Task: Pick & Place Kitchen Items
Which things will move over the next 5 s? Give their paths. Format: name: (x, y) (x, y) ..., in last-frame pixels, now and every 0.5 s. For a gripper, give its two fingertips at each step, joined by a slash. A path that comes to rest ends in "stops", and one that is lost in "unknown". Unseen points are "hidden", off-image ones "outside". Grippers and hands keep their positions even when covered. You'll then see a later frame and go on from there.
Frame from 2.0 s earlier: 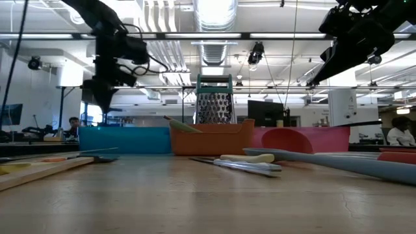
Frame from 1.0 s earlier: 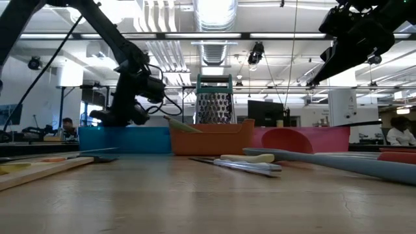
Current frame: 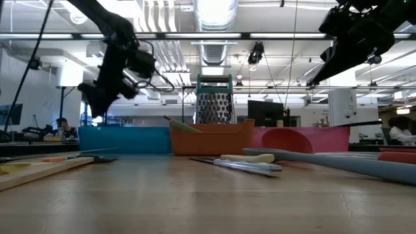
robot's left gripper: (100, 114)/(95, 115) (108, 82)/(104, 84) (164, 31)/(165, 24) outside (136, 5)/outside (126, 22)/(126, 15) (124, 50)/(124, 45) (120, 69)/(119, 65) (109, 101)/(107, 101) (102, 117)/(99, 118) (102, 117)/(99, 118)
robot's right gripper: (315, 81)/(315, 81) (315, 81)/(315, 81) (312, 77)/(311, 77) (281, 20)/(281, 21) (294, 44)/(294, 45) (332, 70)/(332, 70) (399, 88)/(400, 88) outside outside outside outside

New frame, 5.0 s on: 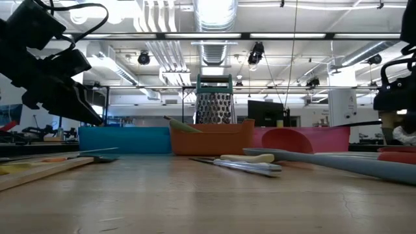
red silicone spatula: (408, 151) (401, 143) (357, 93) (330, 64) (323, 68) (322, 99) (310, 116) (312, 126) (311, 128) stops
robot's right gripper: outside outside (336, 85)/(338, 87) (310, 44)/(311, 45) (301, 68)/(302, 68) (301, 105)/(301, 105) (292, 124)/(292, 124) (292, 136)/(293, 136) (291, 135)/(293, 135) (282, 97)/(285, 100) outside

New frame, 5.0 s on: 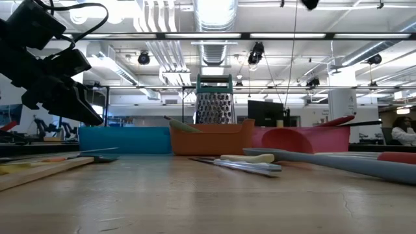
robot's left gripper: (102, 117)/(99, 118) (102, 116)/(99, 118) (104, 114)/(101, 116) (107, 100)/(103, 98) (130, 25)/(128, 19) (117, 10)/(111, 4) (76, 11)/(71, 5) (53, 27)/(49, 20) (31, 85)/(19, 72) (27, 130)/(11, 120) (41, 143)/(26, 135)
robot's right gripper: outside outside (359, 6)/(359, 6) (360, 13)/(360, 13) stops

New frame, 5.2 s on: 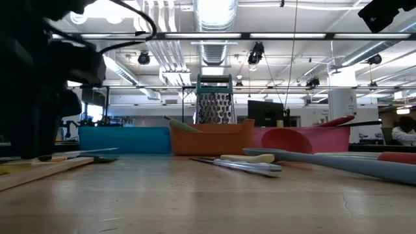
steel knife with grey handle: (55, 155) (55, 155) (57, 142) (71, 93) (127, 92) (183, 90) (189, 106) (196, 120) (203, 132) (205, 135) (205, 135)
robot's left gripper: (46, 153)/(31, 150) (50, 171)/(39, 172) (34, 147)/(33, 147) (86, 87)/(86, 87) (172, 76)/(172, 76) (194, 95)/(194, 95) (197, 113)/(197, 113) (203, 124)/(203, 124) (201, 128)/(203, 128) (207, 97)/(210, 96) (192, 45)/(194, 42)

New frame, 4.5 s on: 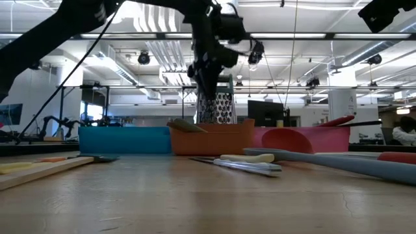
robot's left gripper: (207, 97)/(210, 96) (192, 45)/(194, 42) outside outside outside outside outside (43, 56)/(47, 52) (7, 101)/(27, 94) (31, 95)/(38, 80) (21, 116)/(22, 102)

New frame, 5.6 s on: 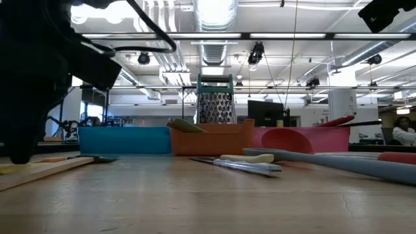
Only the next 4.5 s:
yellow spatula with clear handle: (9, 168) (9, 167) (13, 160) (16, 153) (67, 117) (126, 88) (178, 59) (209, 20) (215, 12) (220, 3)
robot's left gripper: (28, 151)/(22, 155) (12, 161)/(6, 167) (13, 176)/(8, 182) (16, 163)/(15, 163) (88, 95)/(90, 94) (147, 80)/(149, 79) (196, 38)/(197, 36) outside outside outside
robot's right gripper: (360, 15)/(360, 15) (360, 15)/(360, 15) (360, 15)/(360, 15) (360, 15)/(360, 15) (360, 15)/(360, 15) (360, 15)/(360, 15) (355, 10)/(355, 10) outside outside outside

